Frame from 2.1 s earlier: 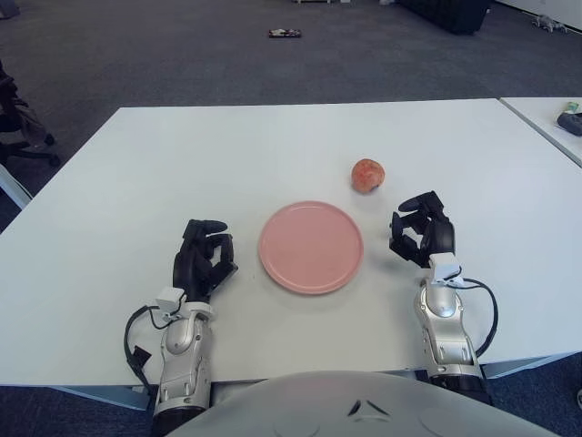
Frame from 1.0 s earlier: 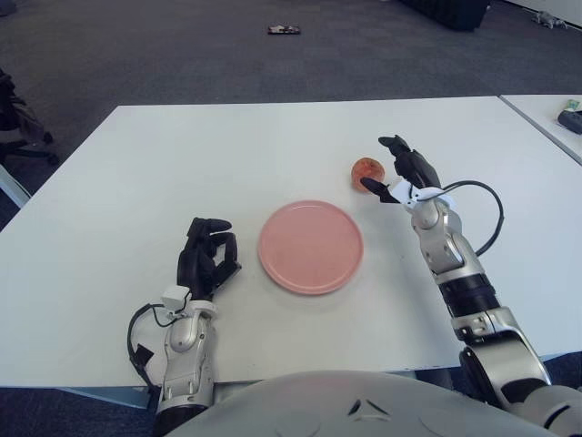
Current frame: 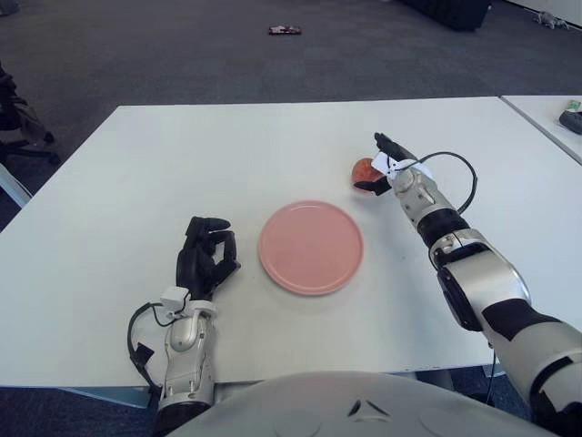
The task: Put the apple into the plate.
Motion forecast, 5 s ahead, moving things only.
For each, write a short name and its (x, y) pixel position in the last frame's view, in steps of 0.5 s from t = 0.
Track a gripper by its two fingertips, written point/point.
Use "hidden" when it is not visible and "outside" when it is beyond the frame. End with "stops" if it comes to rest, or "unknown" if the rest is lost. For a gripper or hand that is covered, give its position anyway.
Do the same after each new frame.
red apple: (367, 176) (367, 176) (367, 176) (367, 176) (367, 177) (367, 178) (369, 178) (372, 178) (368, 178) (360, 166) (351, 148)
right gripper: (355, 185)/(375, 136) (355, 189)/(372, 141) (355, 194)/(369, 147) (357, 197)/(366, 152) (356, 196)/(368, 158) (355, 193)/(372, 162) (355, 193)/(374, 163) (357, 193)/(377, 163) (354, 191)/(375, 162) (347, 177)/(370, 152) (340, 155)/(363, 138)

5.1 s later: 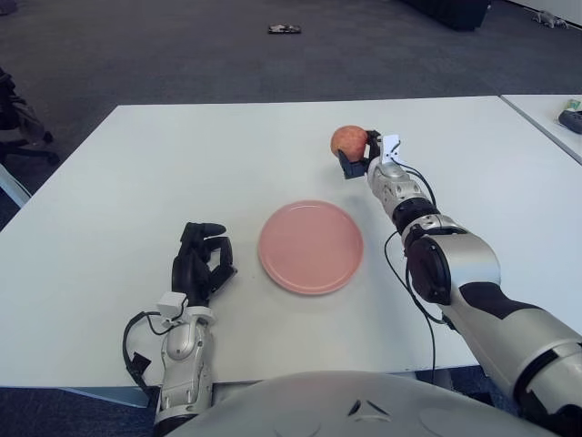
red apple: (349, 144) (330, 163) (316, 187) (316, 211) (319, 221) (322, 229) stops
right gripper: (338, 150)/(362, 135) (328, 180)/(325, 148) (322, 210)/(298, 170) (326, 233)/(295, 197) (330, 243)/(299, 207) (333, 251)/(304, 213) (329, 258)/(297, 210) (329, 259)/(291, 195) (335, 252)/(295, 174) (350, 223)/(330, 141) (389, 201)/(409, 117)

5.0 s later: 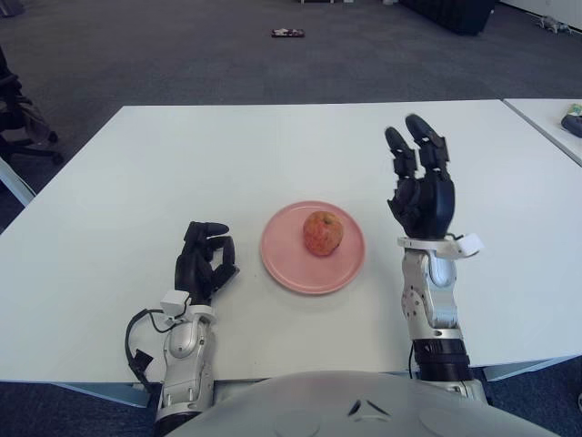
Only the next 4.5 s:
right gripper: (389, 201)/(409, 117) (426, 185)/(416, 172) (404, 200)/(400, 189) (382, 214)/(383, 206) (373, 226)/(375, 220) (374, 234)/(377, 227) (380, 235)/(383, 229) (382, 234)/(385, 229) (379, 235)/(382, 230) (381, 238)/(384, 234)

